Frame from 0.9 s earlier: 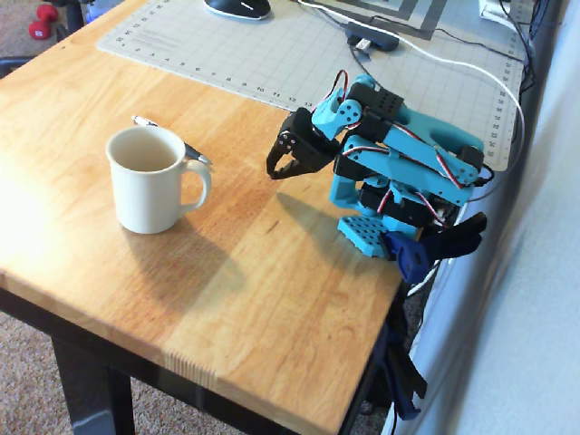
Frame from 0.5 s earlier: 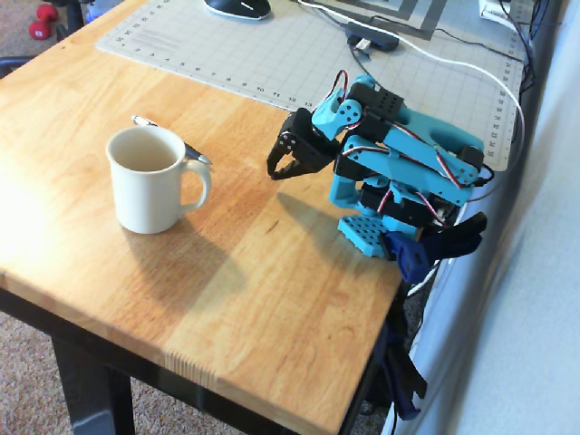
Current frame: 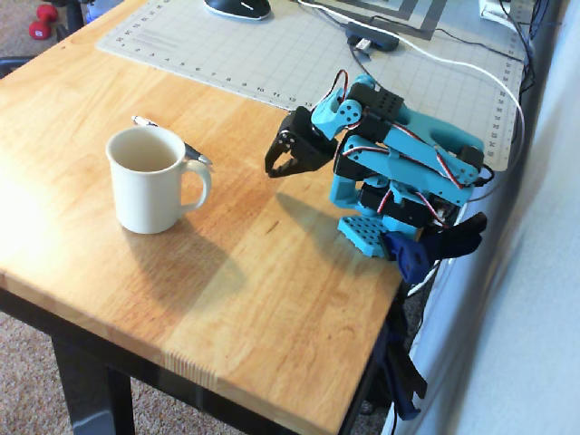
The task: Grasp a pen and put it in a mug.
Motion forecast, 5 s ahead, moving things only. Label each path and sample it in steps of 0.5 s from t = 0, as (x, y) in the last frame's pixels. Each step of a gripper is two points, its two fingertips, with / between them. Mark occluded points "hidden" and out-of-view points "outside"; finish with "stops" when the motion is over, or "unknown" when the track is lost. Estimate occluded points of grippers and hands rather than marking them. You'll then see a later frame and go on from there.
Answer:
blue and black pen: (172, 140) (172, 140) (172, 140) (172, 140) (170, 142) (159, 139) (143, 108) (131, 93) (131, 85) (147, 88) (164, 91)
gripper: (267, 175)/(267, 175) (234, 150)/(234, 149) (193, 128)/(197, 110) (178, 155)/(187, 141) (181, 165)/(190, 151) (181, 164)/(184, 159) (157, 120)/(160, 114) (154, 77)/(151, 69) (146, 59)/(142, 55) (141, 55)/(138, 56) (163, 46)/(160, 48)

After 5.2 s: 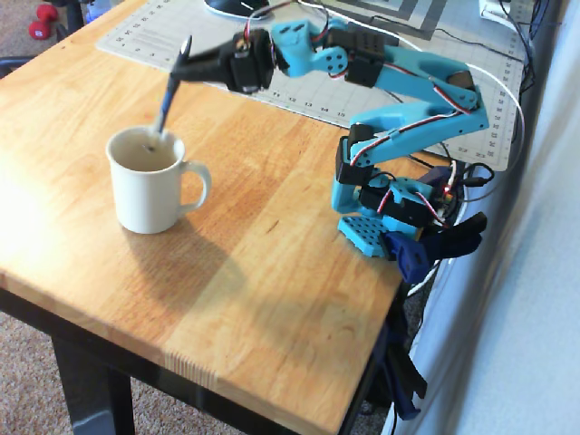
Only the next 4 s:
blue and black pen: (170, 92) (179, 135) (156, 151) (141, 153) (145, 149) stops
white ceramic mug: (153, 179) (160, 174) stops
gripper: (172, 71)/(170, 75) (181, 116)/(180, 121) (182, 109)/(172, 137) (197, 93)/(173, 67) (204, 91)/(185, 51) (224, 118)/(223, 115) (267, 173)/(267, 173) (270, 186)/(270, 186) (270, 186)/(270, 186)

